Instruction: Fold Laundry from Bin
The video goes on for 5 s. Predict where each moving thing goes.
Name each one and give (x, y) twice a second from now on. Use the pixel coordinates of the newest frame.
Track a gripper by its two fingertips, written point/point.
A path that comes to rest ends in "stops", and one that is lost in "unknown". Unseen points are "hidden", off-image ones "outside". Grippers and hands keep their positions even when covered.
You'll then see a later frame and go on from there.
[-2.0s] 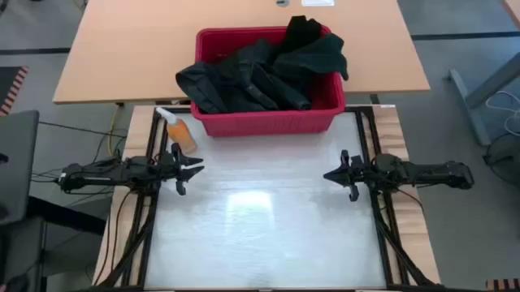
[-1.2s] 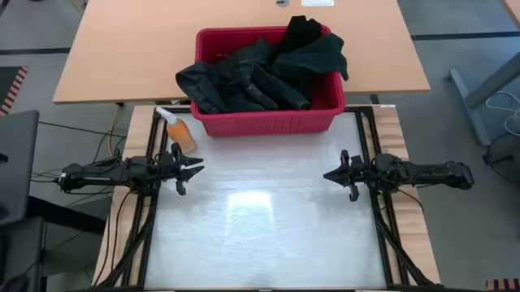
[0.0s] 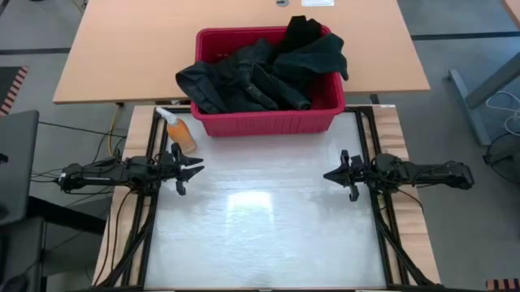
dark blue jeans: (265, 75) (265, 75) (265, 75) (265, 75) (265, 75) (265, 75) (265, 75) (265, 73) (264, 69) (322, 123) (302, 151)
robot's left gripper: (204, 161)/(204, 167) (203, 161)/(204, 167) (202, 157)/(203, 160) (209, 166)/(209, 170) (240, 178)/(240, 185) (246, 176)/(247, 183) (241, 167)/(243, 181) (240, 165)/(243, 179) (240, 165)/(243, 179) (240, 166)/(243, 180) (240, 160)/(244, 173)
robot's right gripper: (323, 177)/(322, 176) (323, 177)/(322, 176) (324, 169)/(324, 168) (336, 138)/(337, 137) (303, 129)/(305, 126) (267, 99)/(275, 88) (247, 93)/(255, 82) (256, 79)/(256, 78) (284, 35)/(285, 35) (387, 87)/(386, 85) (310, 180)/(309, 179)

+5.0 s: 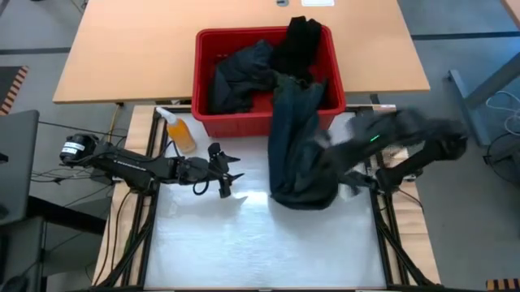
dark blue jeans: (302, 151) (297, 148) (297, 152) (299, 155) (301, 158) (299, 158) (296, 158) (294, 158) (292, 159) (289, 160) (287, 161)
robot's left gripper: (240, 160)/(244, 173) (248, 170)/(249, 183) (253, 174)/(255, 187) (251, 171)/(254, 184) (256, 175)/(257, 189) (257, 183)/(260, 197) (255, 183)/(258, 196) (252, 177)/(257, 188) (250, 186)/(253, 197) (244, 191)/(244, 191) (235, 187)/(235, 187)
robot's right gripper: (310, 180)/(309, 179) (264, 168)/(264, 167) (262, 199)/(261, 194) (297, 202)/(296, 191) (306, 210)/(305, 198) (278, 206)/(278, 193) (264, 198)/(266, 186) (257, 197)/(258, 185) (249, 209)/(250, 195) (279, 212)/(280, 199) (326, 207)/(328, 196)

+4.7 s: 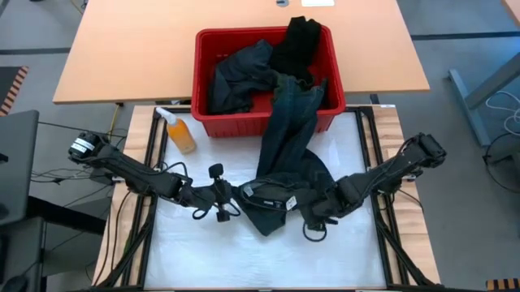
dark blue jeans: (288, 161) (286, 161) (284, 161) (283, 161) (279, 161) (262, 160) (255, 175) (271, 176) (271, 164) (268, 166) (270, 177)
robot's left gripper: (242, 189)/(242, 190) (231, 185)/(231, 185) (229, 184)/(230, 184) (230, 195)/(230, 196) (237, 202)/(237, 202) (207, 180)/(206, 180) (128, 194)/(128, 194) (209, 195)/(209, 196) (225, 160)/(225, 161) (220, 176)/(220, 176) (218, 204)/(218, 204)
robot's right gripper: (305, 208)/(306, 196) (334, 209)/(335, 198) (321, 216)/(318, 206) (317, 219)/(315, 212) (308, 213)/(307, 212) (289, 185)/(289, 185) (383, 183)/(383, 182) (371, 170)/(370, 169) (312, 136)/(313, 136) (299, 132)/(299, 132) (295, 197)/(295, 197)

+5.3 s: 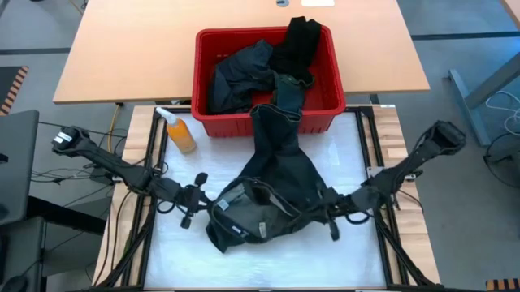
dark blue jeans: (271, 183) (266, 193) (261, 203) (255, 210) (248, 209) (246, 210) (249, 214) (253, 219) (258, 223) stops
robot's left gripper: (218, 208)/(218, 208) (208, 223)/(207, 224) (194, 247)/(194, 247) (192, 250)/(192, 251) (181, 236)/(181, 237) (178, 232)/(178, 233) (178, 231)/(178, 231) (179, 230)/(179, 230) (180, 228)/(180, 229) (182, 223)/(182, 224) (183, 218)/(182, 225)
robot's right gripper: (299, 218)/(299, 217) (311, 240)/(310, 239) (289, 235)/(287, 231) (282, 175)/(286, 168) (274, 171)/(277, 167) (275, 225)/(275, 225) (284, 173)/(285, 172) (272, 157)/(272, 156) (305, 191)/(306, 191) (329, 177)/(330, 177) (322, 159)/(322, 159)

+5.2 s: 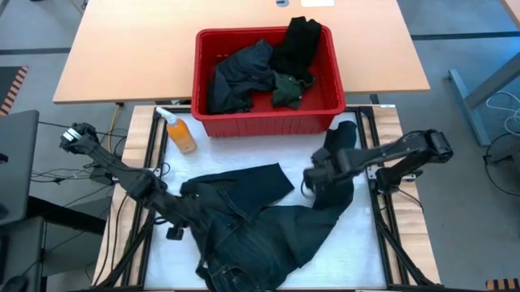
dark blue jeans: (262, 223) (260, 223) (258, 223) (257, 223) (257, 223) (257, 220) (258, 213) (257, 211) (256, 208) stops
robot's left gripper: (202, 214)/(199, 223) (171, 210)/(170, 218) (193, 206)/(191, 214) (214, 220)/(211, 227) (215, 223)/(212, 230) (214, 224)/(212, 231) (212, 226)/(210, 233) (211, 227)/(209, 235) (196, 225)/(195, 231) (191, 219)/(191, 226) (193, 219)/(193, 226)
robot's right gripper: (324, 170)/(326, 169) (314, 181)/(318, 177) (269, 185)/(272, 180) (253, 214)/(251, 203) (253, 218)/(251, 207) (263, 190)/(263, 189) (325, 160)/(325, 159) (355, 158)/(356, 157) (327, 156)/(330, 154) (308, 152)/(313, 147) (287, 158)/(296, 151)

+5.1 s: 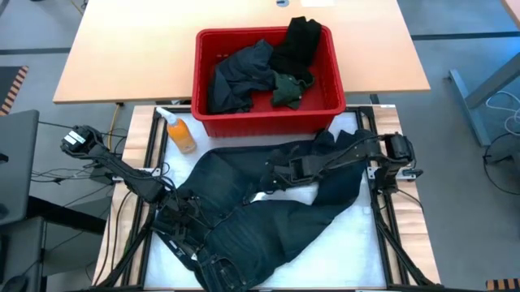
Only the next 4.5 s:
dark blue jeans: (255, 207) (257, 206) (259, 205) (262, 204) (263, 196) (260, 199) (258, 202) (258, 203) (258, 201) (257, 198)
robot's left gripper: (194, 219)/(193, 226) (194, 221)/(193, 228) (192, 221)/(192, 228) (196, 197)/(197, 204) (196, 186)/(197, 194) (195, 218)/(194, 225) (184, 230)/(184, 237) (211, 217)/(210, 225) (216, 202)/(216, 208) (213, 198)/(214, 205)
robot's right gripper: (269, 160)/(277, 153) (253, 164)/(258, 158) (295, 155)/(298, 152) (290, 151)/(294, 148) (278, 191)/(280, 186) (275, 205)/(276, 200) (271, 203)/(272, 197) (282, 199)/(283, 194) (330, 204)/(331, 199) (345, 205)/(345, 197)

